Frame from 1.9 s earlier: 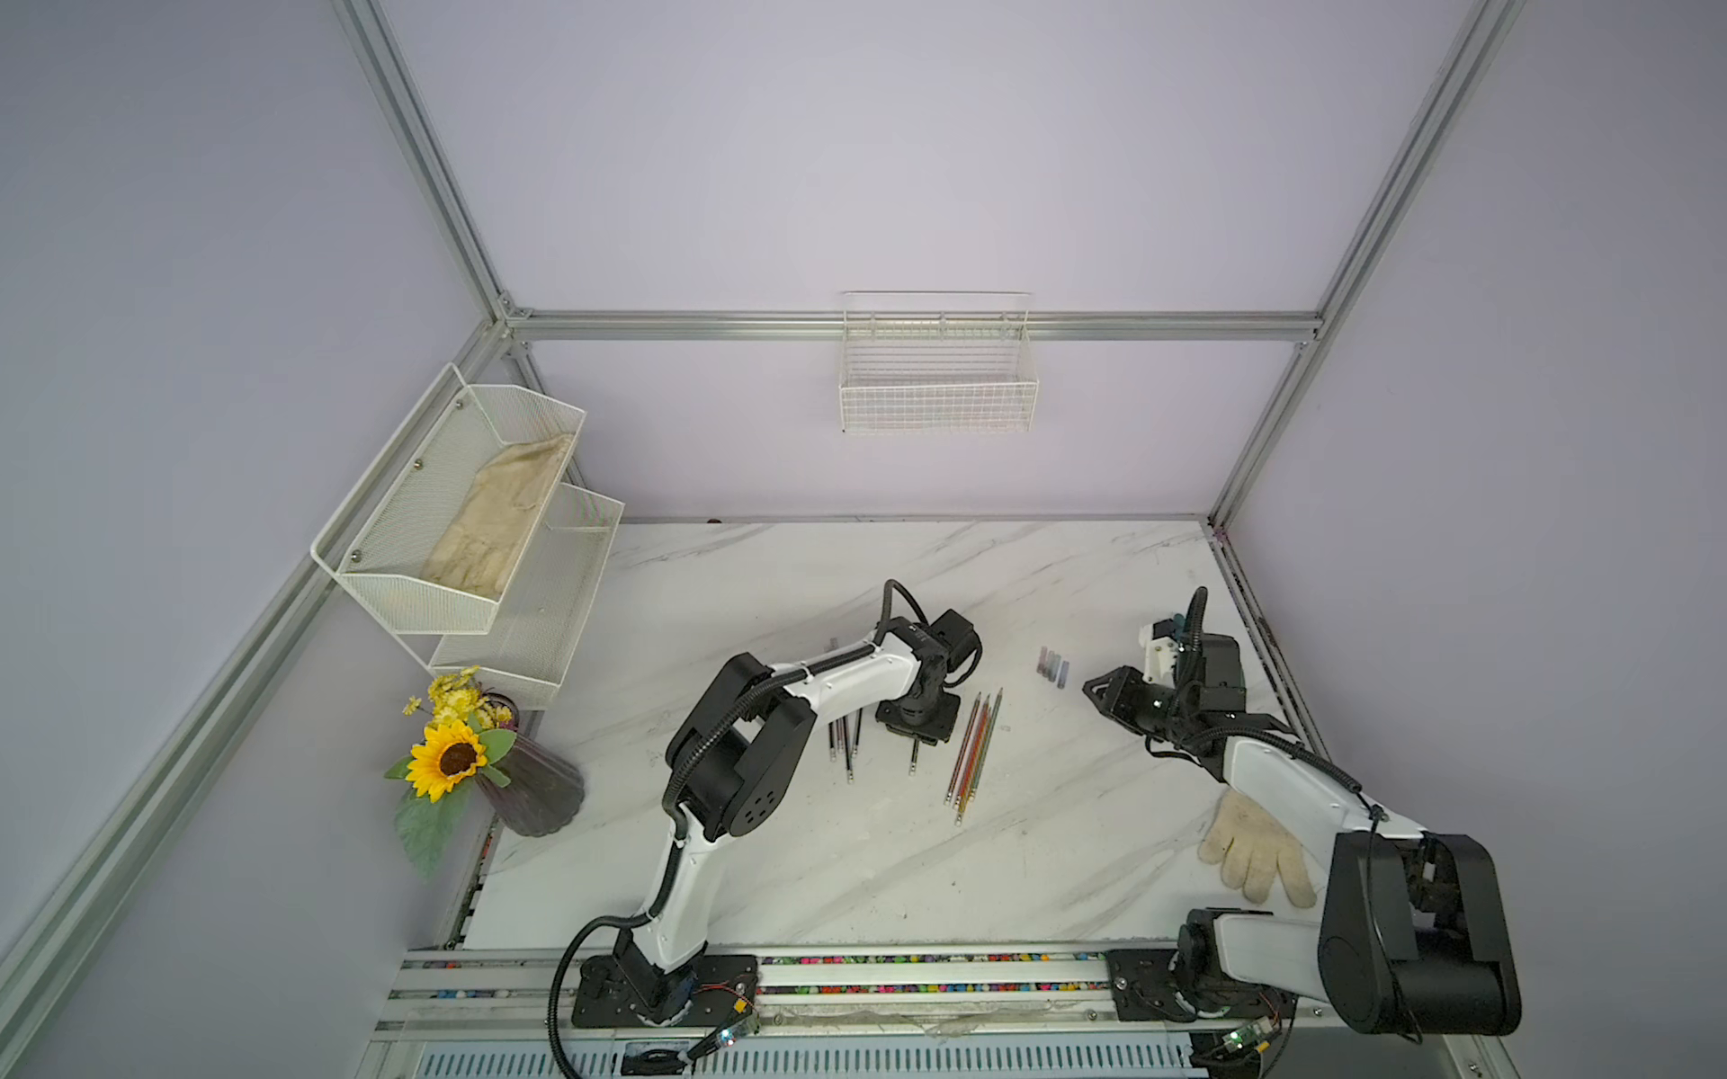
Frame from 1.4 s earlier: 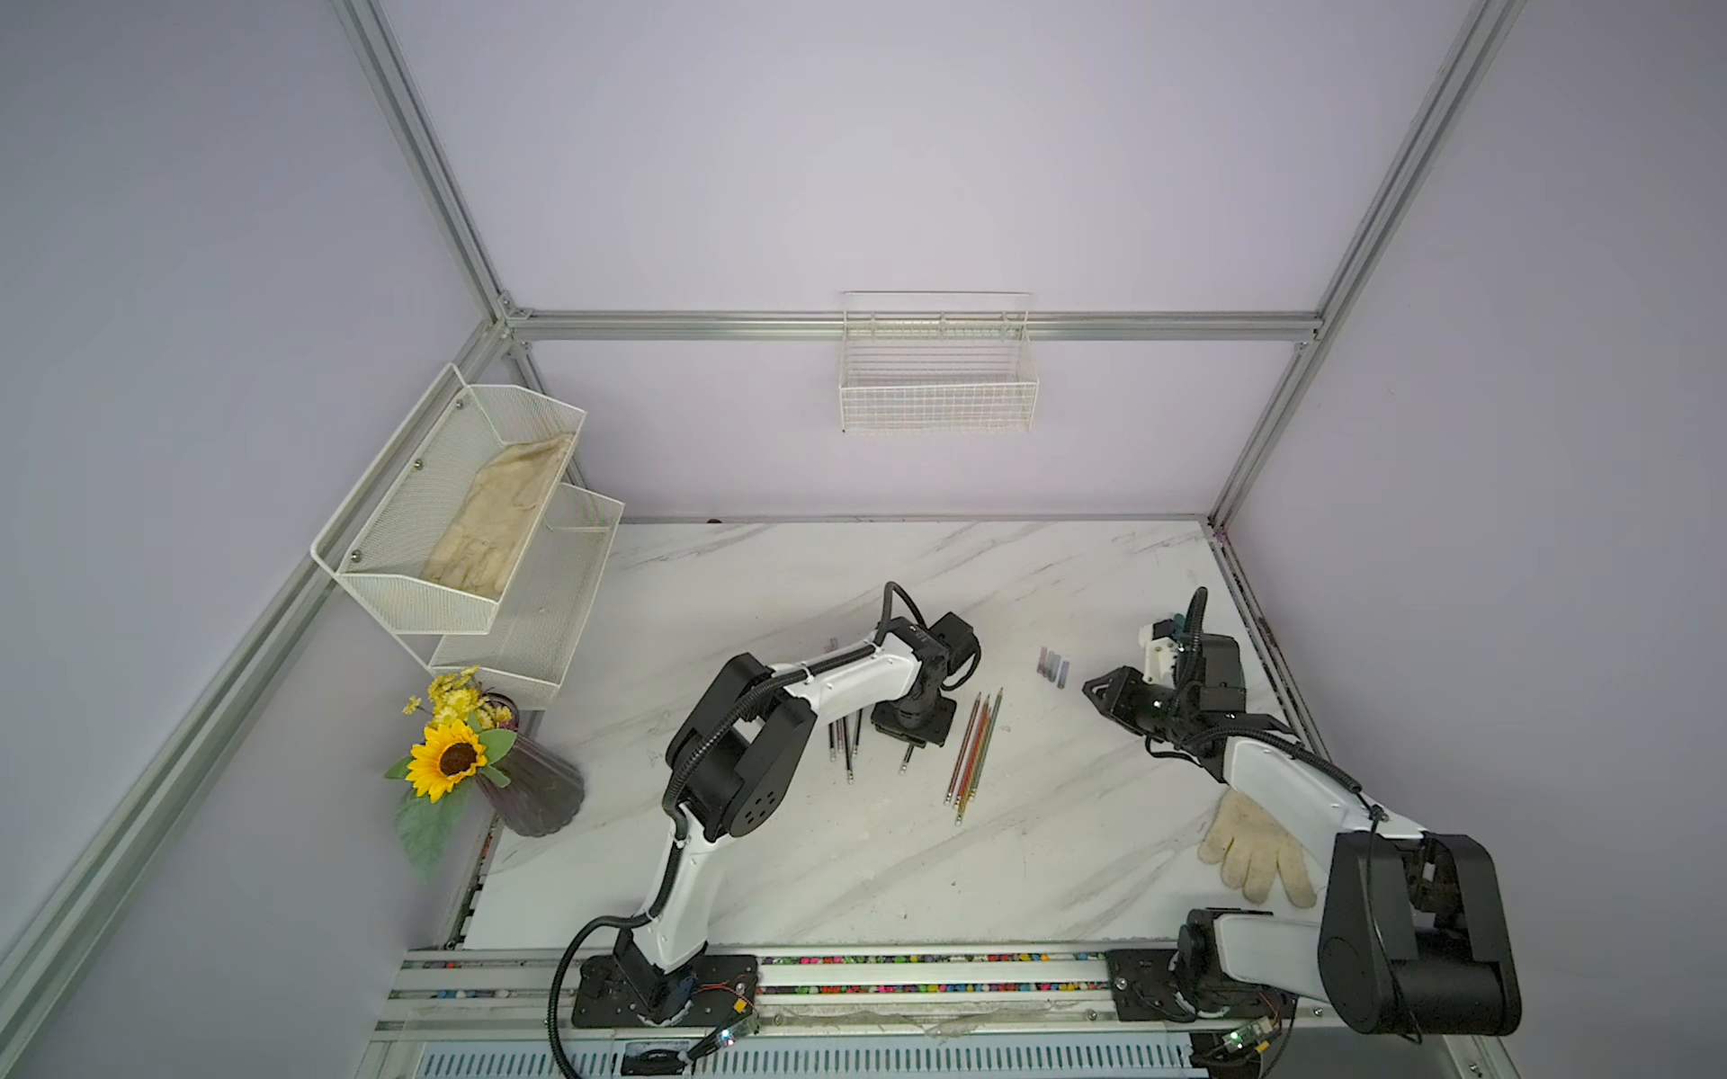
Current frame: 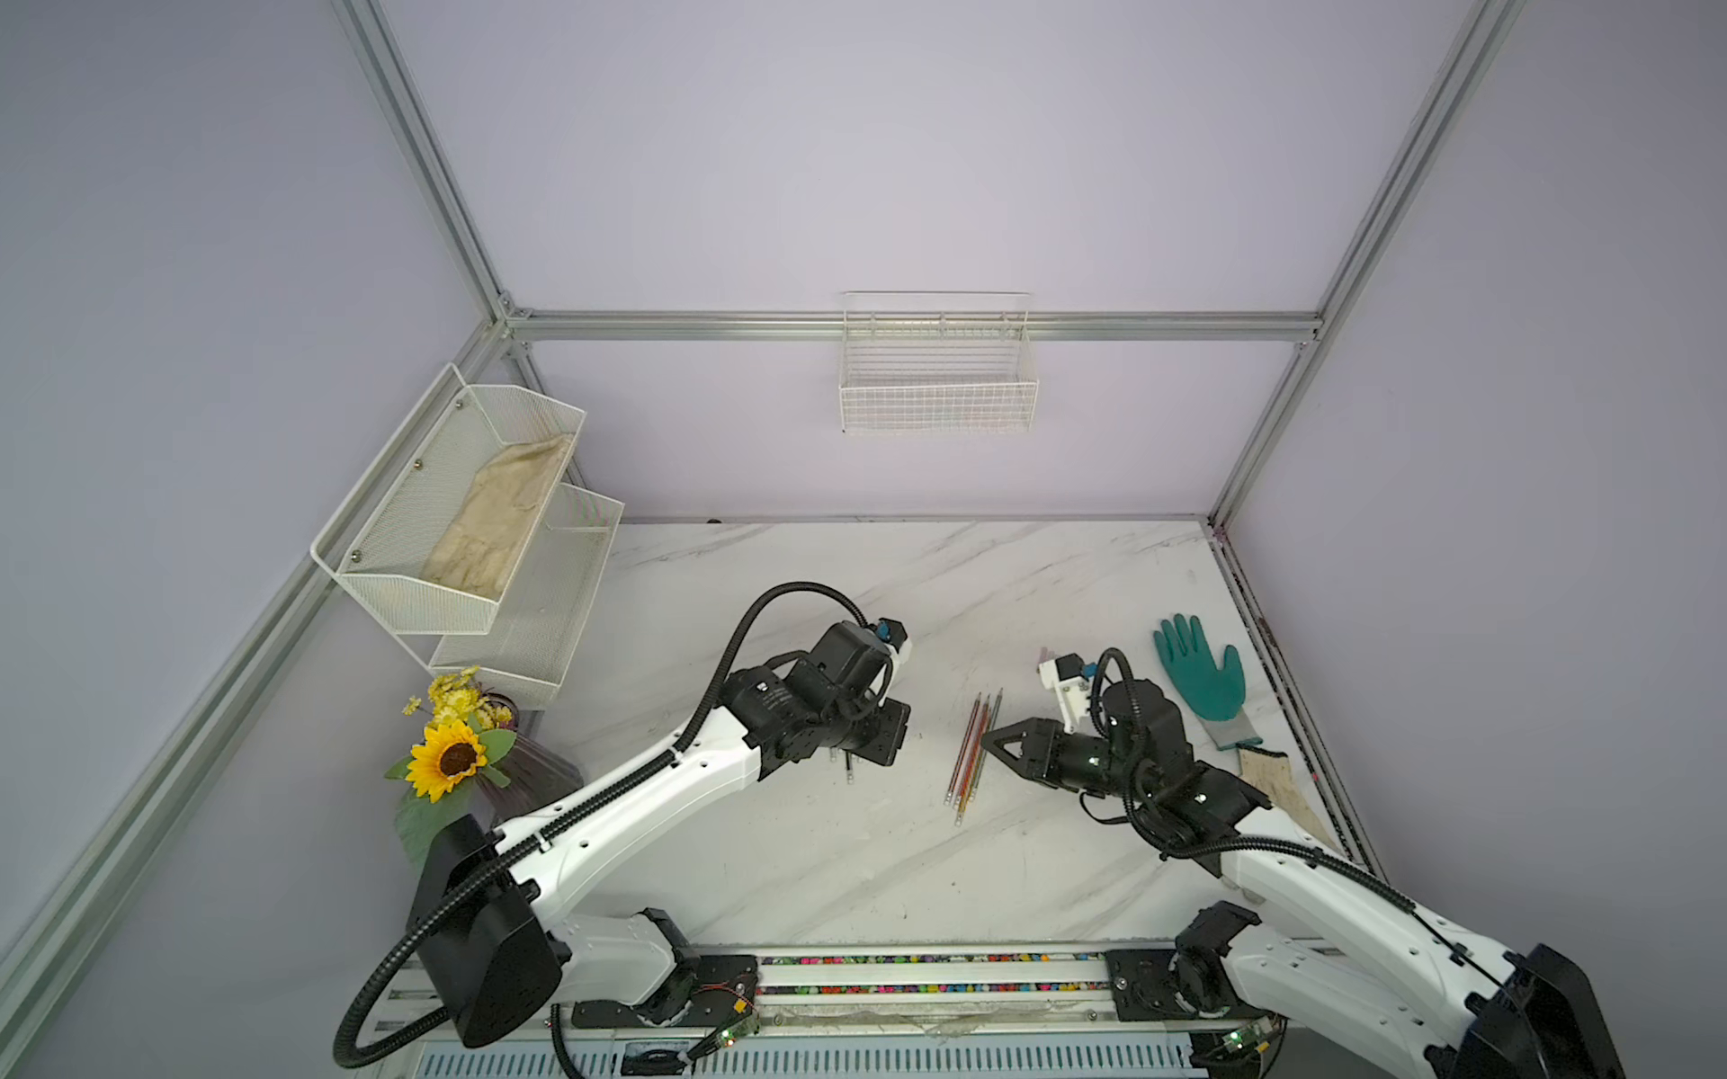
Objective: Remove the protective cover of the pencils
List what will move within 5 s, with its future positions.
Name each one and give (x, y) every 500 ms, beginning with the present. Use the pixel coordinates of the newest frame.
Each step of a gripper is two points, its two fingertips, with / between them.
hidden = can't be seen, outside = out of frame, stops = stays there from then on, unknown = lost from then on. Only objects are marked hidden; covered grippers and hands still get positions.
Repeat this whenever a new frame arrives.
dark pencil: hidden hidden (866, 696) (866, 696) (866, 696) (866, 696) (868, 697) (876, 702) (890, 702) (928, 693) (925, 693)
robot's left gripper: (898, 728)/(901, 729) (876, 737)/(887, 740) (874, 708)/(885, 711) (864, 712)/(876, 715) (868, 710)/(877, 712) (869, 710)/(877, 712) (867, 710)/(876, 712) (870, 715)/(873, 716) (893, 715)/(894, 715) (928, 703)/(928, 704) (923, 706)/(923, 706)
robot's right gripper: (983, 738)/(993, 743) (987, 729)/(1001, 731) (987, 747)/(1001, 749) (986, 749)/(1000, 752) (986, 749)/(1000, 752) (986, 749)/(1000, 751) (986, 747)/(1000, 750) (986, 747)/(1000, 750) (982, 743)/(996, 746) (937, 658)/(948, 662) (935, 650)/(947, 656)

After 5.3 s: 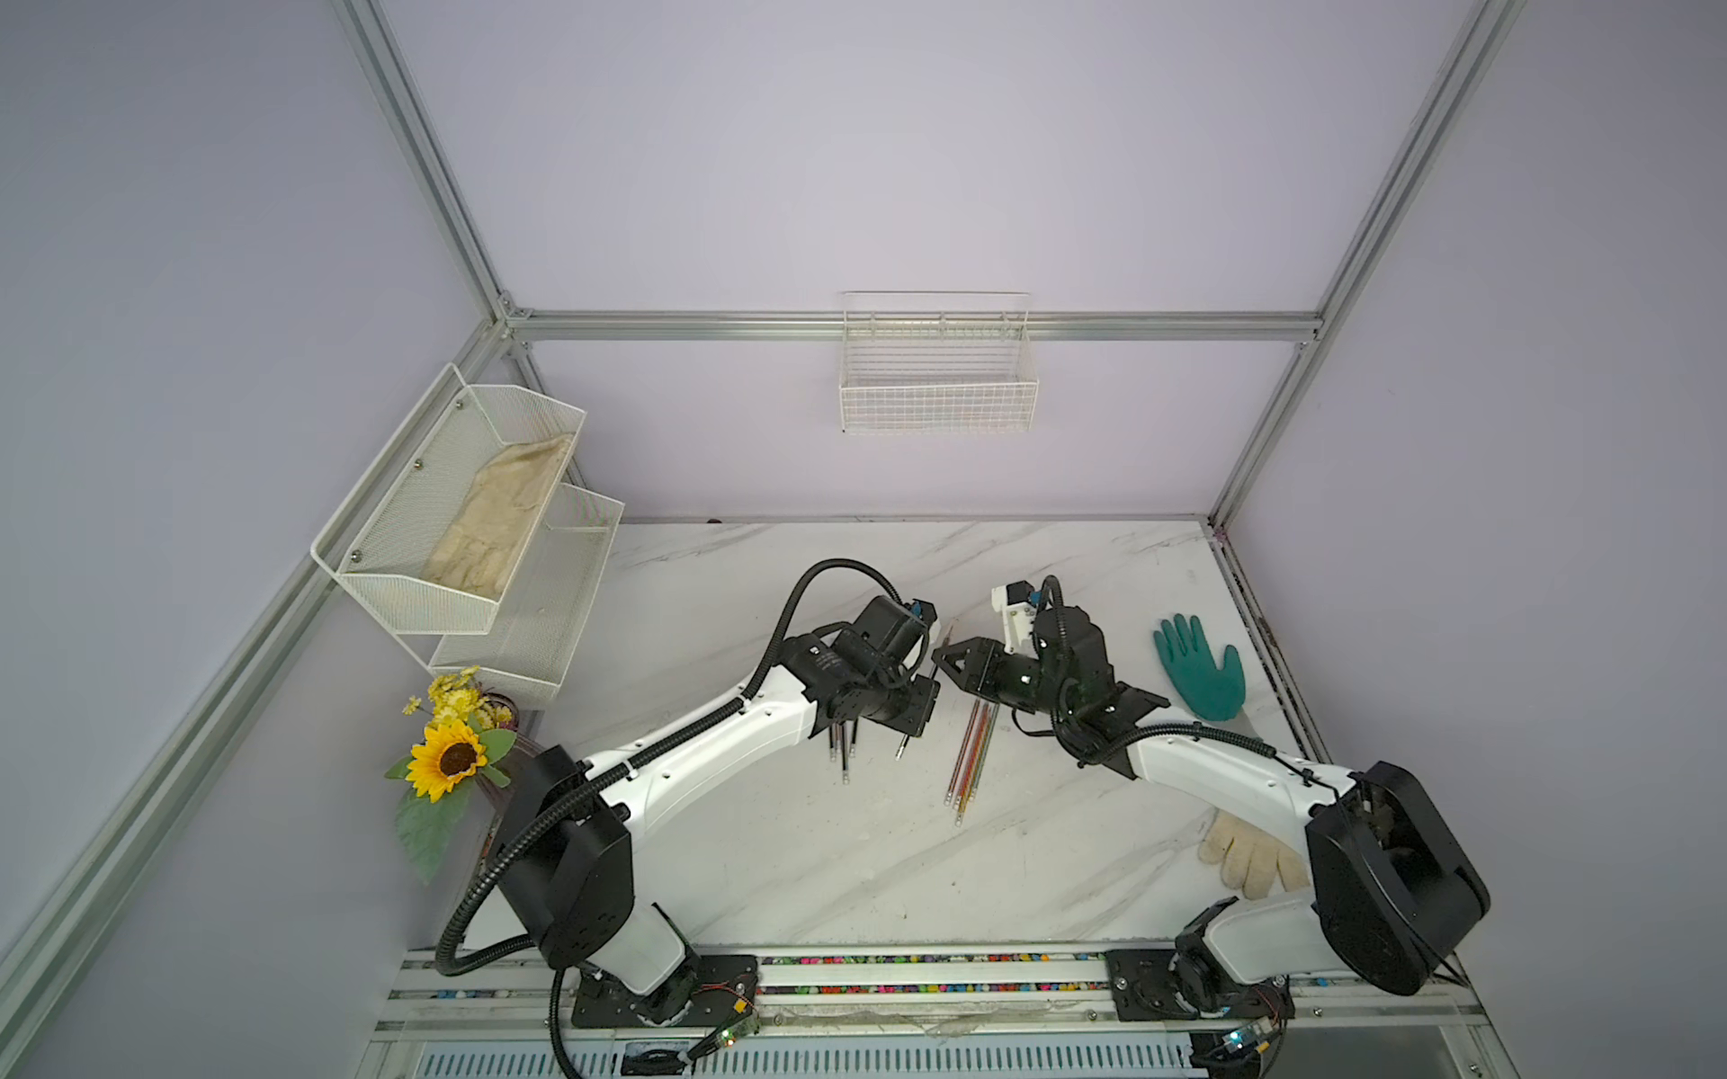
robot's left gripper: (922, 705)/(923, 705) (922, 703)/(922, 703) (915, 704)/(927, 708) (924, 712)/(926, 713) (906, 709)/(908, 710) (911, 748)/(913, 749) (909, 741)/(911, 742) stops
robot's right gripper: (933, 654)/(944, 659) (929, 653)/(932, 654) (927, 652)/(930, 653) (930, 647)/(932, 649) (944, 665)/(952, 671) (985, 663)/(995, 667) (972, 657)/(982, 662) (953, 662)/(961, 669) (949, 652)/(956, 659) (945, 634)/(952, 641) (945, 638)/(952, 645)

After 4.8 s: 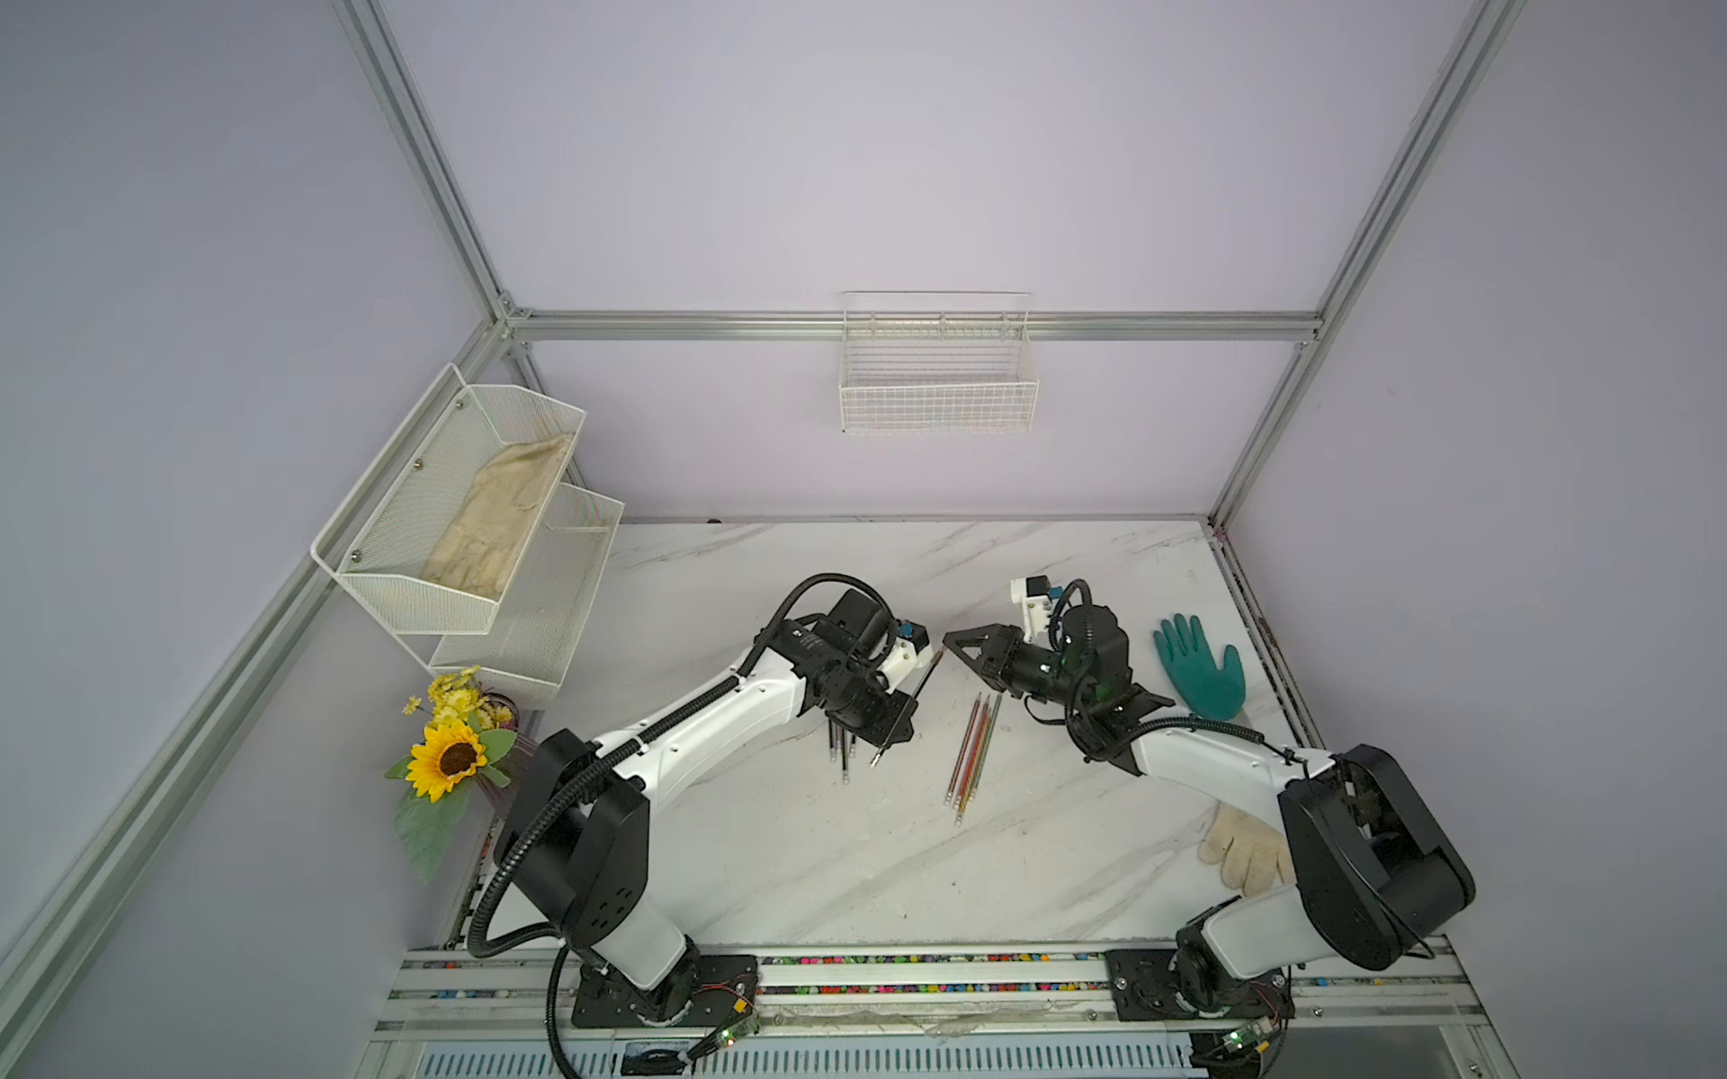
dark pencil: (907, 709) (908, 708) (910, 706) (911, 704) (912, 702) (912, 701) (912, 701) (908, 704) (930, 736) (941, 745) (945, 747)
translucent pink pencil cap: (942, 653) (942, 651) (954, 651) (1015, 658) (1075, 665) (1079, 693) (1069, 682) stops
robot's left gripper: (908, 735)/(910, 736) (909, 735)/(911, 736) (912, 733)/(914, 734) (914, 733)/(915, 734) (913, 733)/(915, 733) (913, 733)/(915, 733) (913, 733)/(915, 733) (911, 732)/(913, 733) (927, 770)/(929, 770) (936, 767)/(938, 768) (938, 769)/(945, 771)
robot's right gripper: (945, 638)/(951, 645) (943, 636)/(949, 644) (946, 629)/(948, 632) (1026, 594)/(1029, 598) (1093, 637)/(1097, 641) (1084, 677)/(1088, 682) (1078, 669)/(1087, 679) (1084, 661)/(1094, 672) (1092, 675)/(1101, 684) (1093, 690)/(1106, 697) (1090, 695)/(1103, 704)

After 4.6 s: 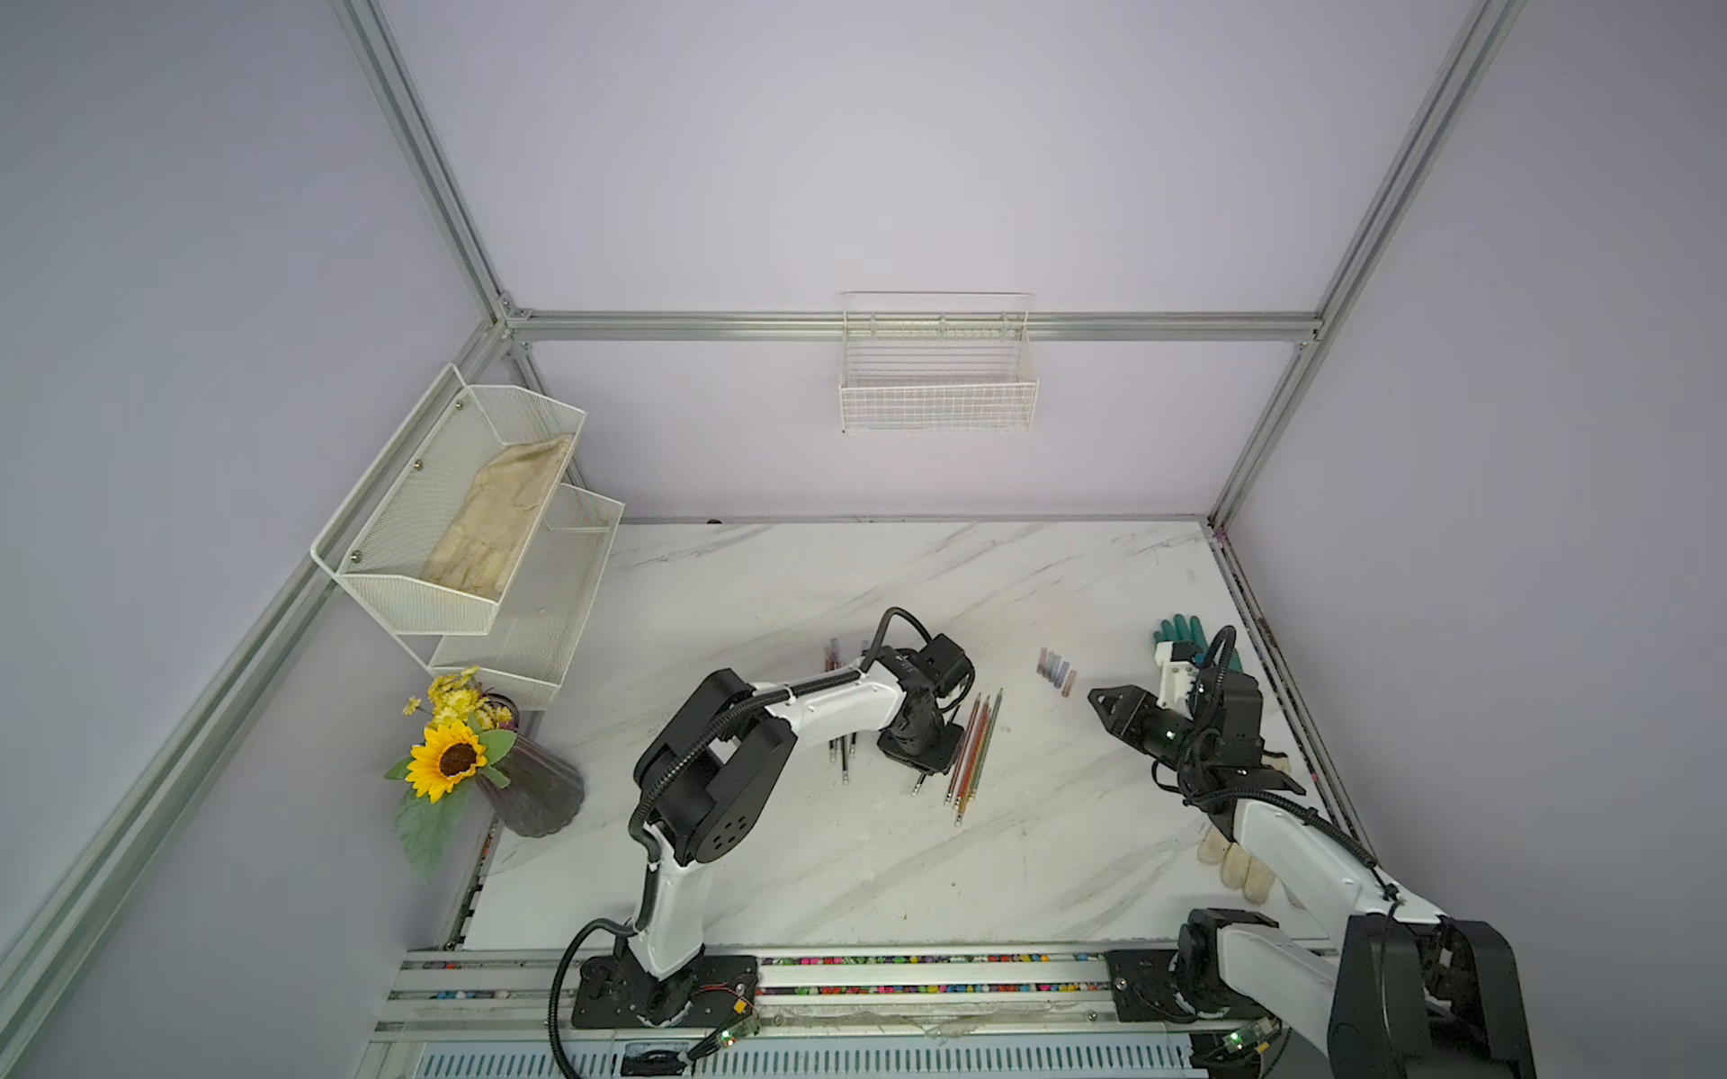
dark pencil with clear cap: (855, 693) (855, 693) (855, 693) (855, 693) (855, 693) (855, 693) (856, 693) (857, 693) (867, 692) (910, 685) (939, 683)
robot's left gripper: (937, 767)/(941, 768) (938, 769)/(945, 771) (952, 765)/(959, 768) (890, 723)/(899, 725) (855, 700)/(868, 703) (859, 709)/(871, 712) (856, 724)/(868, 727) (857, 725)/(863, 727) (866, 729)/(868, 729) (905, 707)/(905, 707) (931, 714)/(932, 714)
robot's right gripper: (1091, 693)/(1104, 701) (1090, 695)/(1103, 704) (1089, 695)/(1104, 704) (1089, 695)/(1104, 704) (1089, 695)/(1104, 704) (1089, 695)/(1104, 704) (1089, 694)/(1104, 704) (1088, 694)/(1103, 704) (1087, 697)/(1101, 706) (1086, 691)/(1102, 700) (997, 697)/(1008, 704)

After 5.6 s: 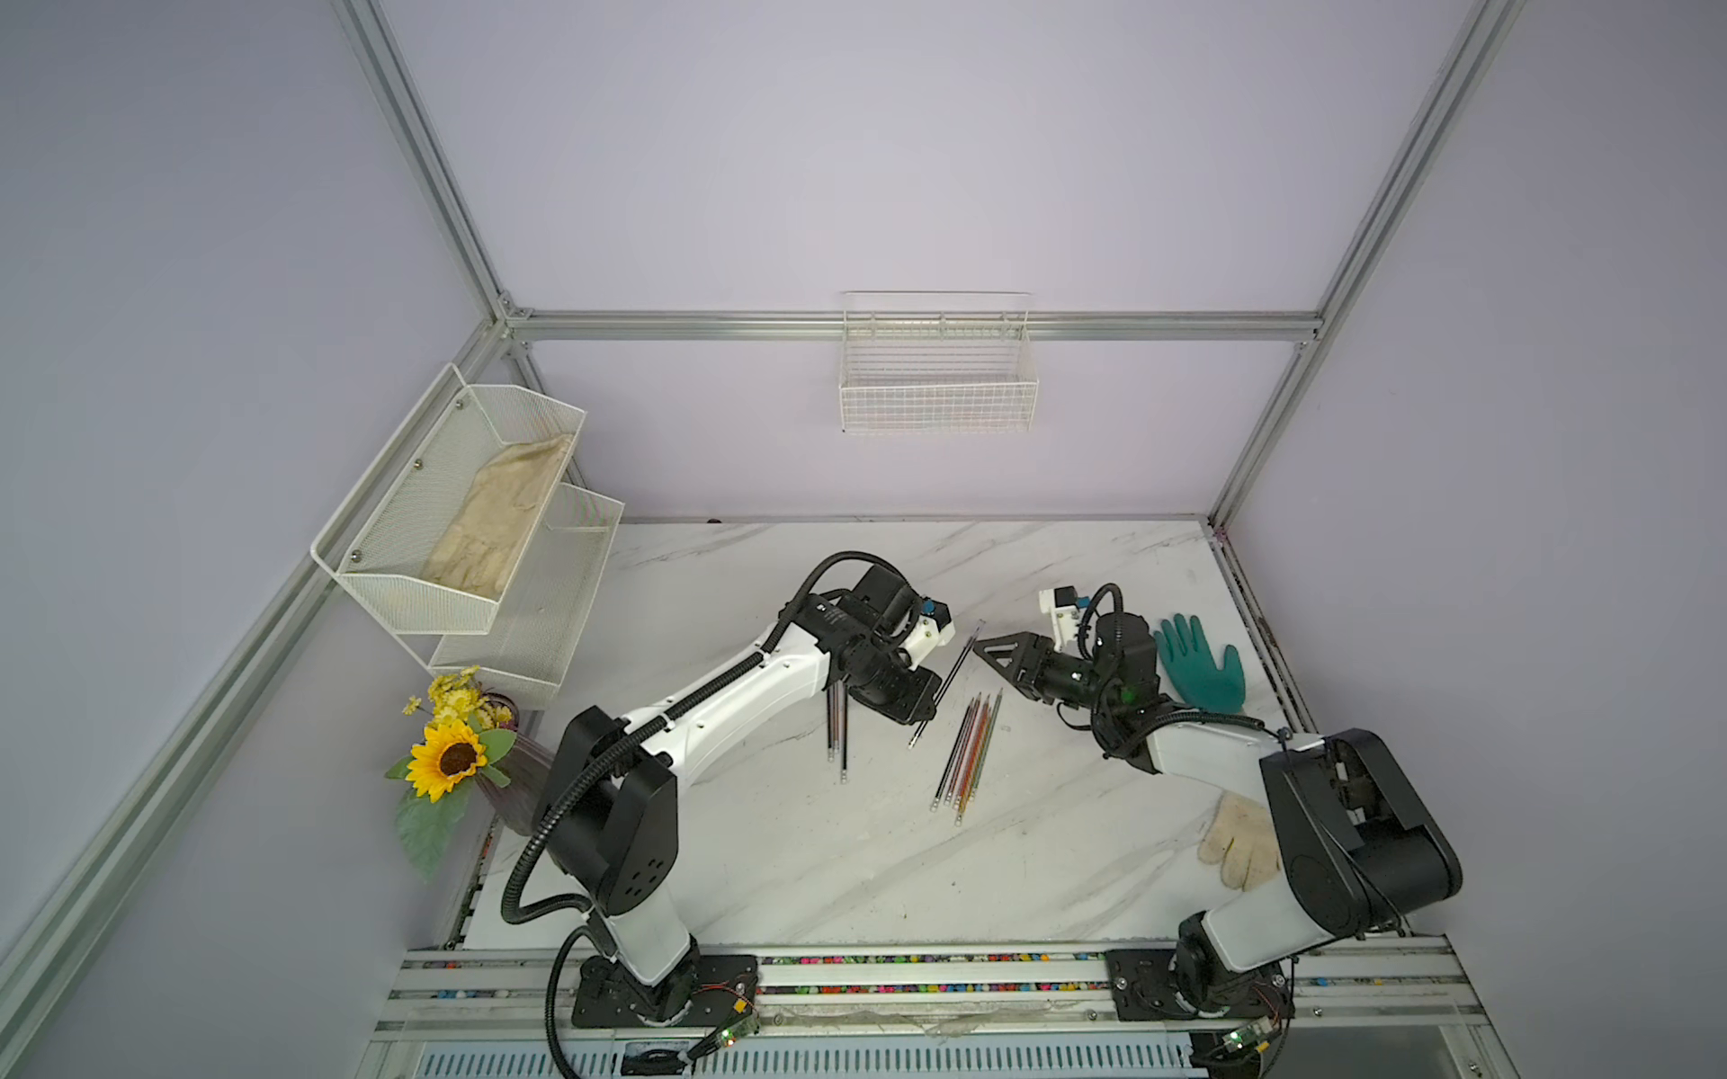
robot's right gripper: (975, 647)/(986, 657) (971, 638)/(979, 650) (982, 650)/(991, 658) (978, 636)/(986, 645) (970, 634)/(976, 643) (966, 631)/(967, 634) (967, 627)/(967, 630) (963, 626)/(964, 635) (970, 625)/(974, 635) (968, 627)/(973, 636) (993, 615)/(1000, 624)

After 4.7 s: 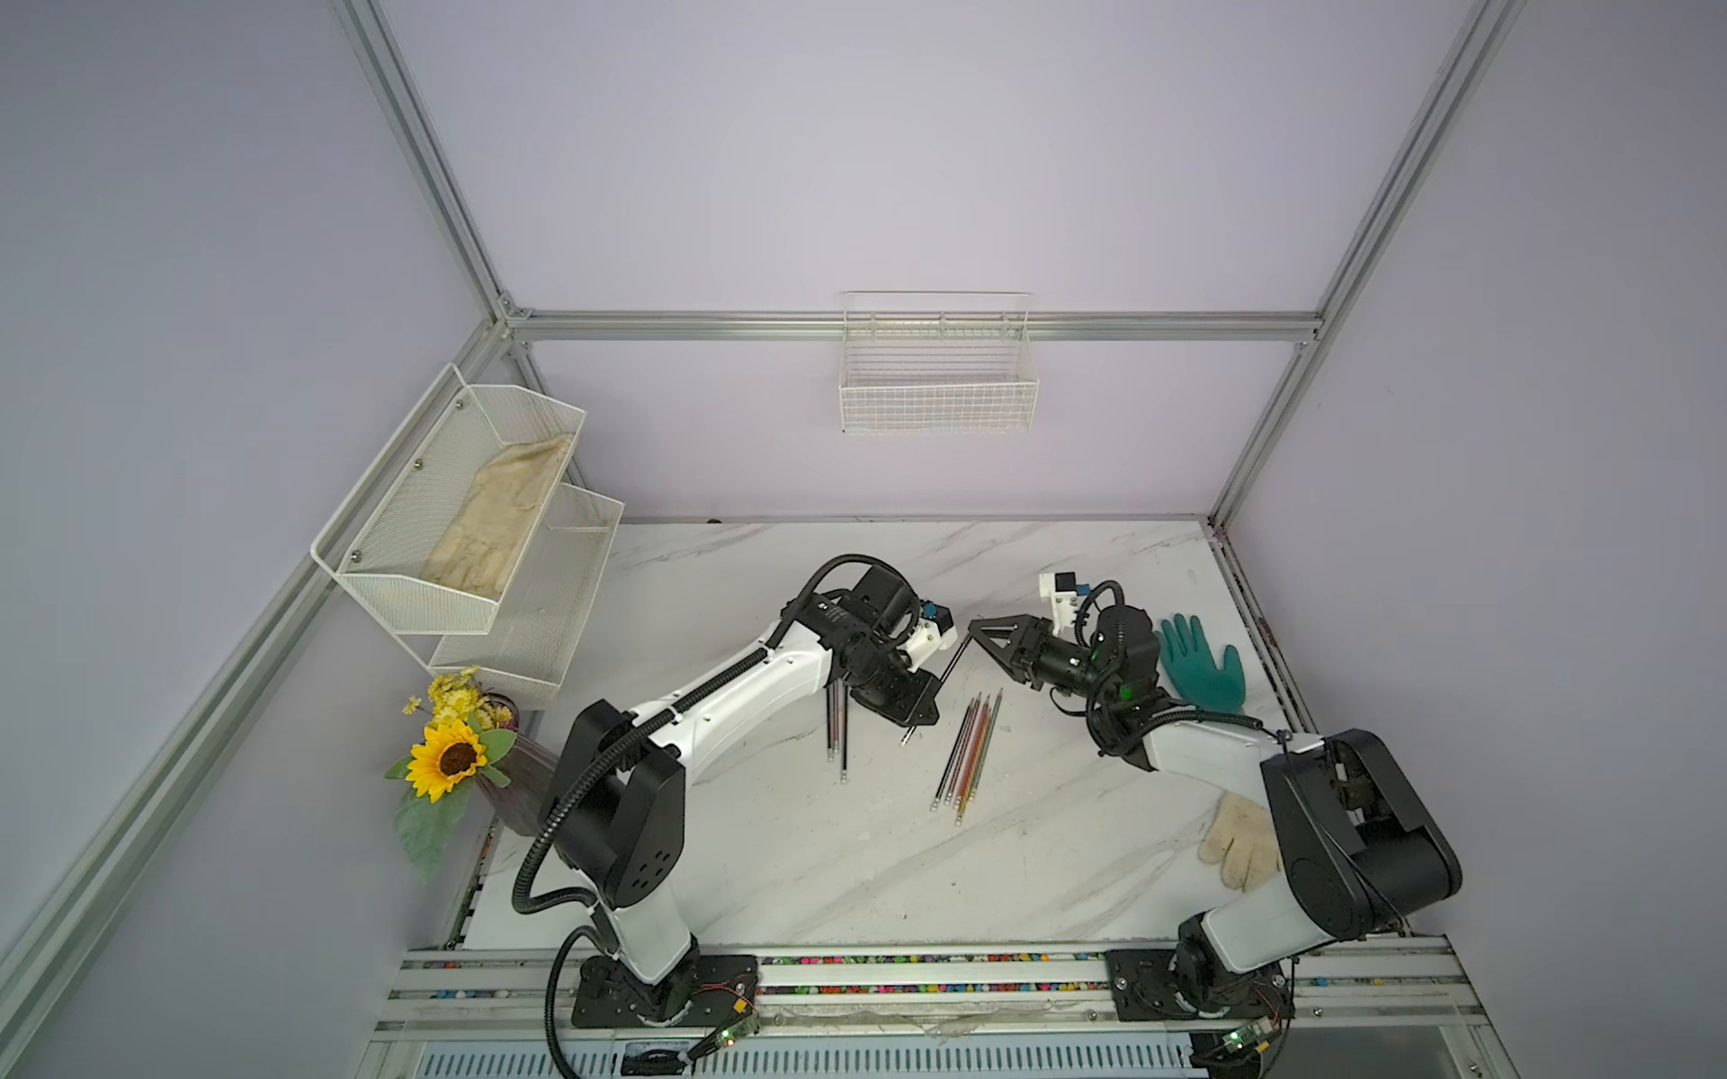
dark pencil with clear cap: (939, 682) (924, 678) (916, 668) (912, 653) (904, 639) (901, 637) (904, 631) (928, 672) (917, 688) stops
robot's left gripper: (934, 719)/(936, 720) (918, 718)/(920, 719) (908, 709)/(909, 709) (904, 691)/(905, 692) (899, 680)/(900, 680) (898, 674)/(899, 675) (900, 670)/(901, 670) (916, 710)/(917, 711) (911, 718)/(912, 719) (914, 732)/(915, 733) (910, 733)/(911, 734)
robot's right gripper: (969, 627)/(974, 636) (1006, 594)/(1015, 603) (1006, 623)/(1017, 634) (985, 566)/(994, 580) (984, 574)/(991, 589) (990, 559)/(1000, 573) (985, 585)/(996, 597) (1015, 625)/(1024, 634) (987, 645)/(993, 653) (972, 630)/(976, 641) (962, 633)/(966, 642)

